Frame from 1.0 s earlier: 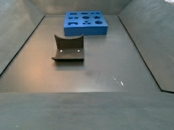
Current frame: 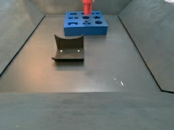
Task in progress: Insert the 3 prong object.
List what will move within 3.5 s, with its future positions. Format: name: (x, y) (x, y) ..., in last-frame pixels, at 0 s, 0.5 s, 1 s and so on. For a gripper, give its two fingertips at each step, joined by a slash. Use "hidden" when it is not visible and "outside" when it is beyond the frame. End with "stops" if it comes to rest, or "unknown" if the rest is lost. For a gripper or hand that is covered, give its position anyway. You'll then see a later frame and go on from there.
red three-prong peg: (88, 3) (87, 9) (87, 11) (86, 11) (86, 12) (86, 12) (86, 16) (87, 20)
robot gripper: (82, 0)/(93, 1) (81, 6)/(92, 7) (81, 8)/(92, 10) (82, 8)/(91, 11) (82, 8)/(90, 11) (82, 9)/(90, 12) (82, 12)/(90, 15) (83, 16)/(91, 19)

